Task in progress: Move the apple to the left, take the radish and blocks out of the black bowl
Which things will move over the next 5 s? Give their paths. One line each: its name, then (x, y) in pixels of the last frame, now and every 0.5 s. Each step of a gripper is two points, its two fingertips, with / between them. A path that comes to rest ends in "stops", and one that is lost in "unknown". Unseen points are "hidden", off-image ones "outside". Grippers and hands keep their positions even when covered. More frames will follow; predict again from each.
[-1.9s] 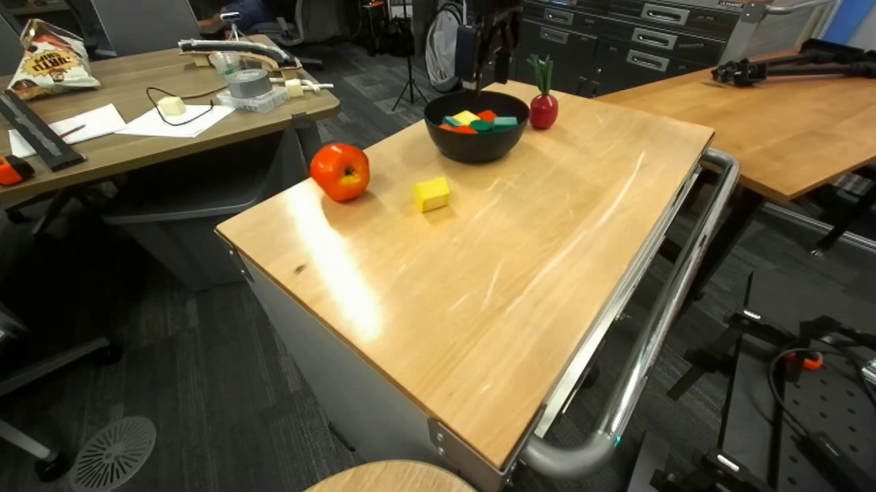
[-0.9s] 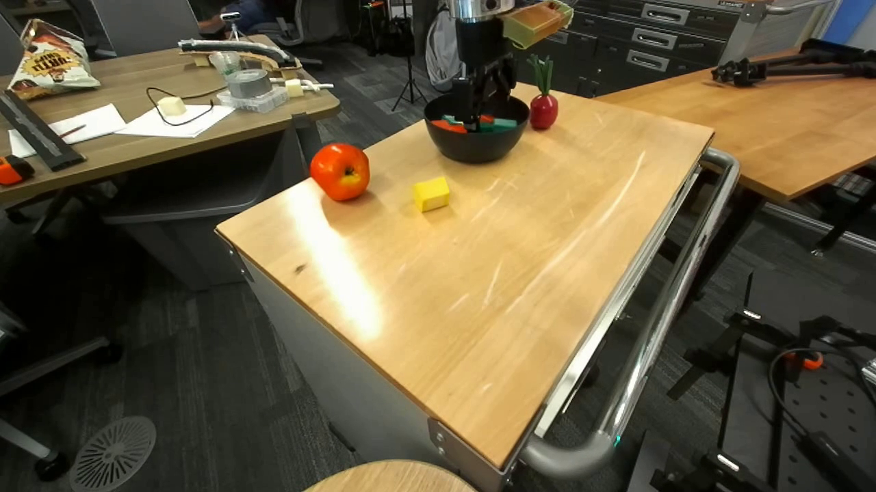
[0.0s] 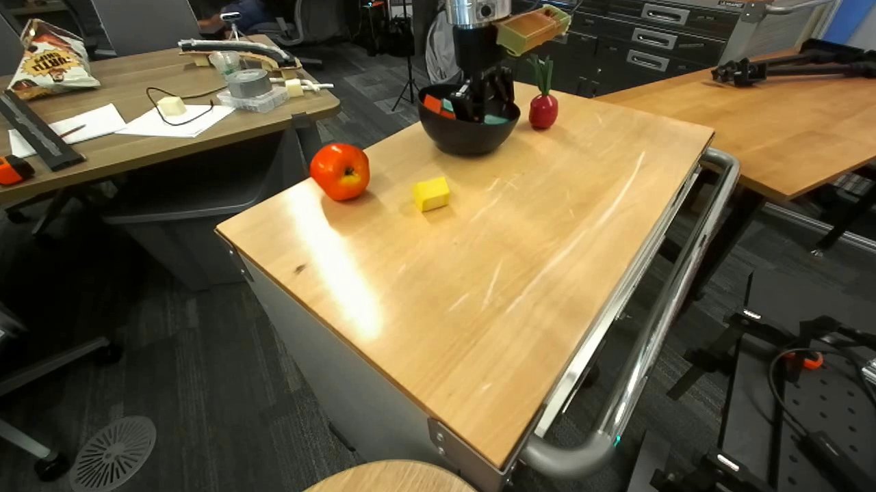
large green block: (493, 124) (487, 112) (485, 80) (490, 105) (500, 164) (505, 197) (500, 206) stops
gripper: (494, 139)/(481, 150) (487, 134)/(473, 144) (484, 95)/(469, 105) (487, 96)/(469, 108) (499, 185)/(480, 198) (506, 198)/(487, 212) (517, 186)/(484, 208) (515, 116)/(475, 135) (518, 72)/(476, 85) (515, 66)/(473, 80) (490, 64)/(452, 81)

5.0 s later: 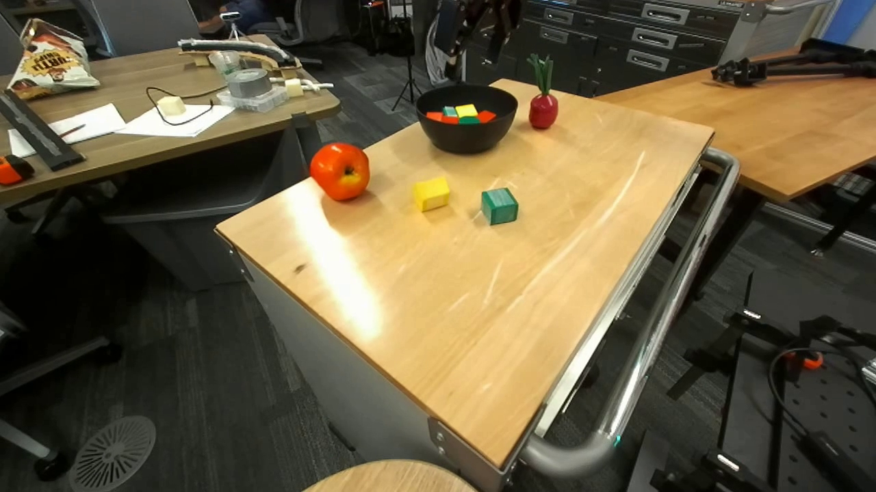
gripper: (490, 64)/(452, 81) (484, 84)/(448, 102) (483, 110)/(450, 130) (480, 115)/(451, 133) (492, 130)/(481, 137) (501, 130)/(498, 132) (495, 92)/(469, 102) (484, 97)/(445, 106) (482, 119)/(445, 128) (472, 122)/(453, 127) (471, 122)/(453, 127)

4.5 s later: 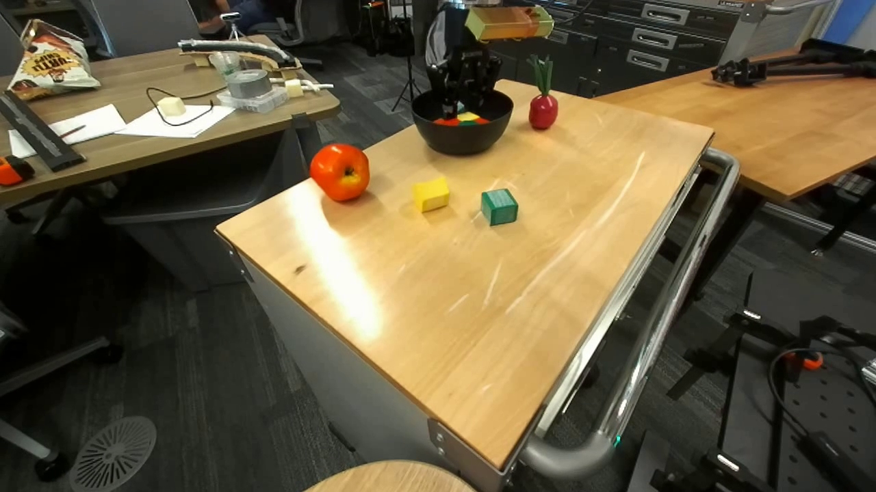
yellow block: (467, 120) (469, 99) (472, 78) (481, 76) (520, 149) (546, 198) stops
gripper: (472, 122)/(453, 127) (471, 122)/(453, 127) (467, 94)/(448, 98) (489, 70)/(468, 74) (537, 166)/(515, 174) (567, 175)/(530, 191) (568, 55)/(522, 67) (554, 24)/(510, 34) (510, 34)/(465, 45) (491, 76)/(451, 90) (484, 105)/(447, 120)

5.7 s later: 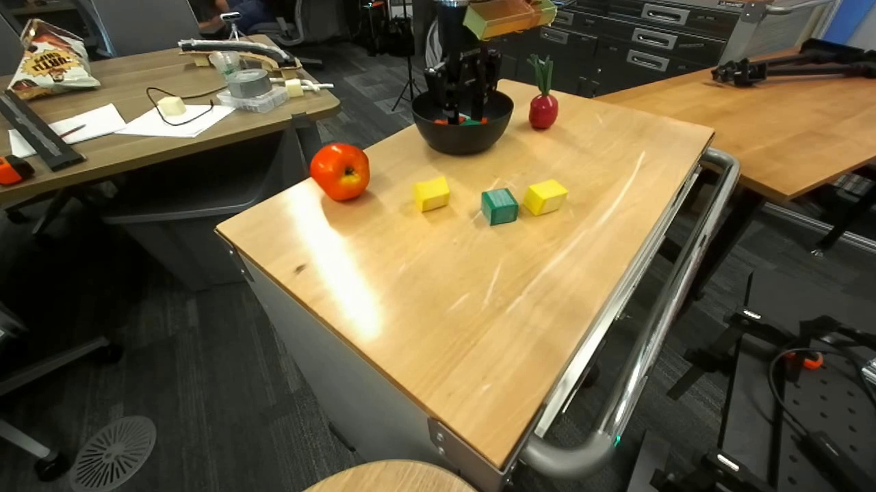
red block: (450, 126) (449, 120) (449, 120) (451, 121) (452, 121) (450, 122) (450, 109) (467, 61) (528, 31) (607, 99) (620, 158)
gripper: (477, 122)/(455, 132) (464, 124)/(461, 125) (465, 118)/(462, 119) (467, 99)/(440, 107) (471, 121)/(433, 133) (464, 132)/(441, 140) (461, 129)/(440, 135) (469, 53)/(447, 61) (533, 36)/(513, 46) (615, 103)/(597, 113) (626, 175)/(606, 182)

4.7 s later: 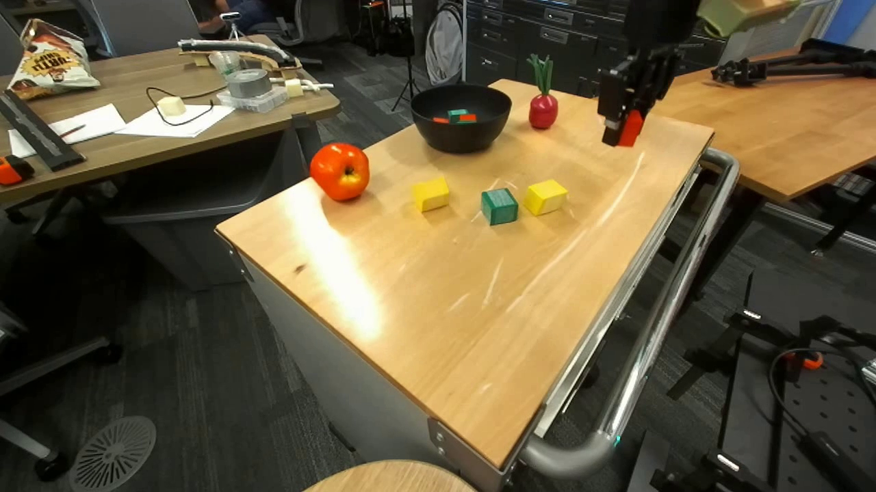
red block: (630, 128) (616, 172) (604, 176) stops
gripper: (629, 136)/(610, 146) (619, 181)/(598, 188) (606, 128)/(565, 138) outside/(499, 11) outside/(451, 3) (481, 35)/(436, 41) (470, 83)/(426, 94) (471, 110)/(428, 122) (474, 118)/(432, 129) (471, 122)/(437, 131) (462, 107)/(426, 114)

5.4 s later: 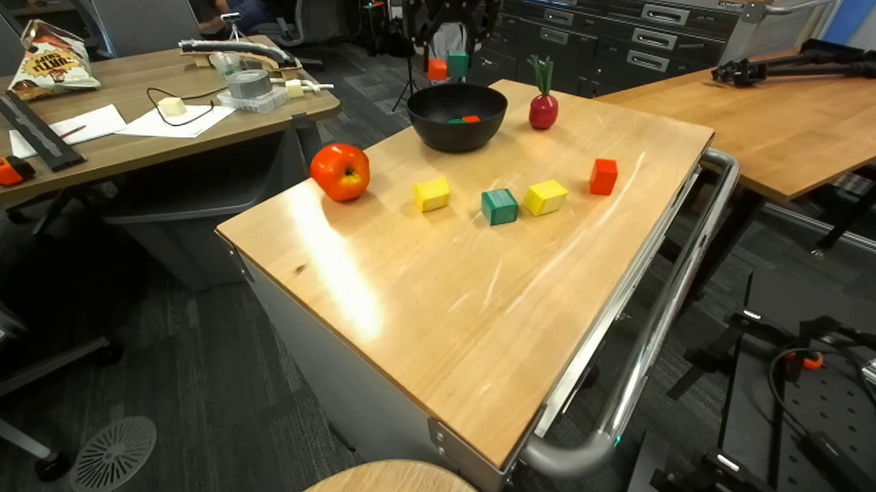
flat red block: (437, 70) (511, 79) (569, 112) (567, 128) (554, 146) (547, 156) stops
small green block: (457, 64) (530, 71) (589, 105) (586, 120) (574, 137) (568, 146) stops
gripper: (466, 67)/(427, 71) (534, 69)/(495, 77) (620, 119)/(581, 129) (582, 123)/(545, 127) (576, 145)/(539, 151) (581, 84)/(535, 92) outside (468, 54)/(426, 70) (467, 76)/(428, 93) (485, 120)/(447, 136) (483, 138)/(454, 152)

